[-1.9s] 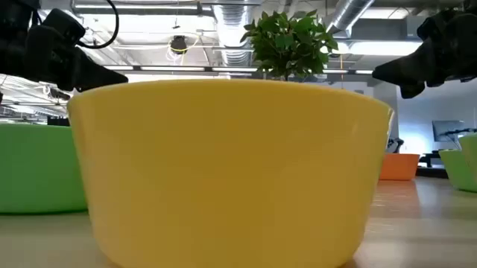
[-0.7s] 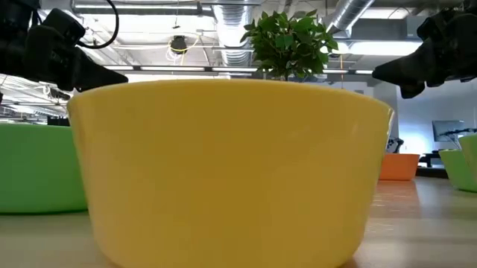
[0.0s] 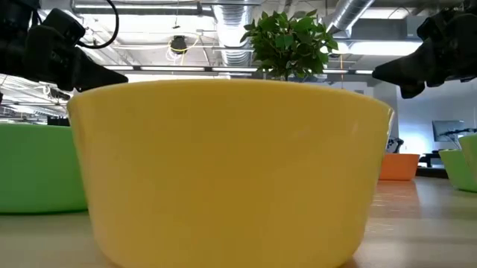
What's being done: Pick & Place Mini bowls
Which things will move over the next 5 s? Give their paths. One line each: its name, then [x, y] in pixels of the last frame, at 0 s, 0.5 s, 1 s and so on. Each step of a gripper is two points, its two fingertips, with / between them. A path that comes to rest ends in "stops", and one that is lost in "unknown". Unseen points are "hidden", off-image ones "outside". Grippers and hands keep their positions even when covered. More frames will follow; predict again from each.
orange mini bowl: hidden hidden hidden hidden hidden hidden hidden hidden [103, 124] [158, 63] [184, 74]
robot's left gripper: [128, 82]/[127, 81] [128, 82]/[127, 82] [128, 82]/[127, 81] [131, 66]/[130, 65] [131, 42]/[130, 40] [151, 24]/[148, 17] [108, 93]/[99, 85] [78, 145]/[67, 144] [76, 151]/[75, 151] [160, 38]/[160, 38] [187, 71]/[187, 71]
robot's right gripper: [375, 71]/[373, 75] [375, 71]/[373, 75] [375, 71]/[373, 75] [375, 71]/[373, 75] [375, 70]/[373, 73] [373, 70]/[371, 74] [371, 38]/[370, 41] [366, 36]/[363, 44] [365, 34]/[362, 44] [367, 26]/[364, 36] [367, 27]/[364, 37]

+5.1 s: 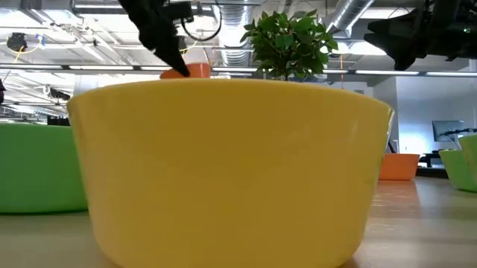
yellow mini bowl: hidden hidden hidden hidden hidden hidden hidden hidden [138, 76] [135, 95] hidden
robot's left gripper: [187, 76]/[187, 76] [194, 100]/[194, 100] [197, 98]/[198, 98] [199, 42]/[199, 40] [179, 83]/[175, 80] [179, 155]/[176, 158] [179, 152]/[179, 152] [161, 51]/[161, 50] [142, 69]/[142, 69] [148, 98]/[149, 98] [154, 98]/[154, 98]
robot's right gripper: [367, 27]/[364, 37] [367, 27]/[364, 36] [367, 27]/[364, 36] [367, 27]/[364, 36] [367, 27]/[364, 37] [367, 27]/[363, 37] [351, 29]/[346, 41] [327, 43]/[325, 51] [323, 42]/[321, 51] stops

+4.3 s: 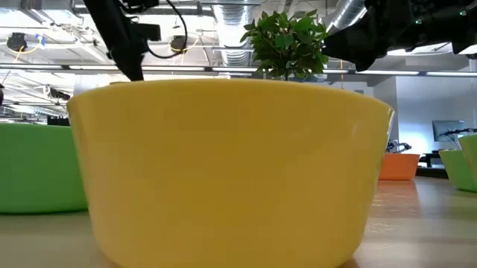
robot's left gripper: [144, 90]/[144, 90] [153, 98]/[153, 98] [154, 90]/[156, 91] [137, 40]/[136, 32] outside outside outside outside outside outside [68, 59]/[68, 59]
robot's right gripper: [323, 41]/[321, 50] [323, 41]/[321, 50] [323, 42]/[321, 50] [323, 39]/[320, 48] [323, 39]/[320, 48] [323, 39]/[320, 48] [323, 39]/[320, 48] [323, 38]/[320, 46] [322, 30]/[320, 39] [293, 28]/[293, 39] [268, 46]/[269, 53]

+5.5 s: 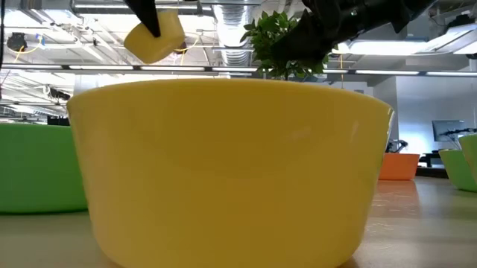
yellow mini bowl: [154, 37] [154, 49] [148, 77] [145, 81] [142, 84] [140, 86] hidden hidden hidden hidden hidden
robot's left gripper: [157, 37]/[157, 37] [156, 51]/[156, 51] [152, 76]/[152, 76] [147, 89]/[147, 89] [146, 88]/[146, 88] [137, 86]/[137, 86] [141, 86]/[141, 86] [148, 71]/[147, 73] [156, 49]/[157, 50] [174, 46]/[174, 43] [175, 76]/[175, 70]
robot's right gripper: [270, 51]/[271, 57] [271, 54]/[272, 61] [272, 57]/[274, 64] [273, 59]/[274, 65] [273, 59]/[274, 65] [273, 59]/[274, 65] [273, 59]/[274, 65] [273, 59]/[274, 65] [274, 60]/[275, 67] [277, 63]/[278, 70] [279, 62]/[278, 69]

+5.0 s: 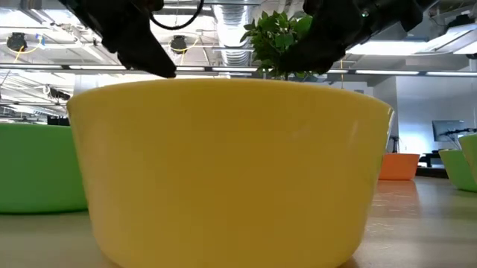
orange mini bowl: hidden hidden hidden hidden hidden [233, 45] [213, 68] [196, 86] hidden hidden hidden
robot's left gripper: [175, 76]/[175, 70] [180, 71]/[179, 64] [180, 73]/[178, 66] [180, 72]/[179, 65] [177, 58]/[175, 48] [168, 18]/[168, 5] [169, 16]/[168, 5] [169, 13]/[168, 2] [169, 12]/[168, 1] [169, 12]/[168, 1] [168, 16]/[168, 5]
robot's right gripper: [279, 62]/[278, 69] [273, 92]/[271, 102] [350, 133]/[327, 142] [345, 178]/[333, 179] [277, 68]/[277, 69] [216, 41]/[216, 41] [194, 75]/[194, 75] [189, 83]/[189, 83] [190, 84]/[191, 83] [205, 53]/[206, 51] [294, 7]/[291, 13]

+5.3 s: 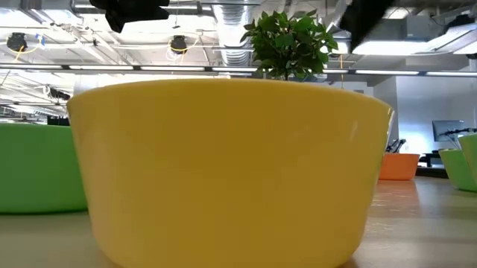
green mini bowl: [470, 170] [470, 170] [466, 170] [463, 169] [459, 169] [384, 138] [310, 107] [250, 83] hidden hidden hidden
robot's right gripper: [356, 50]/[354, 54] outside outside outside outside [362, 58]/[361, 58] [258, 44]/[258, 44] [254, 88]/[253, 88] [247, 105]/[247, 105] [244, 102]/[243, 101] [238, 96]/[236, 93]

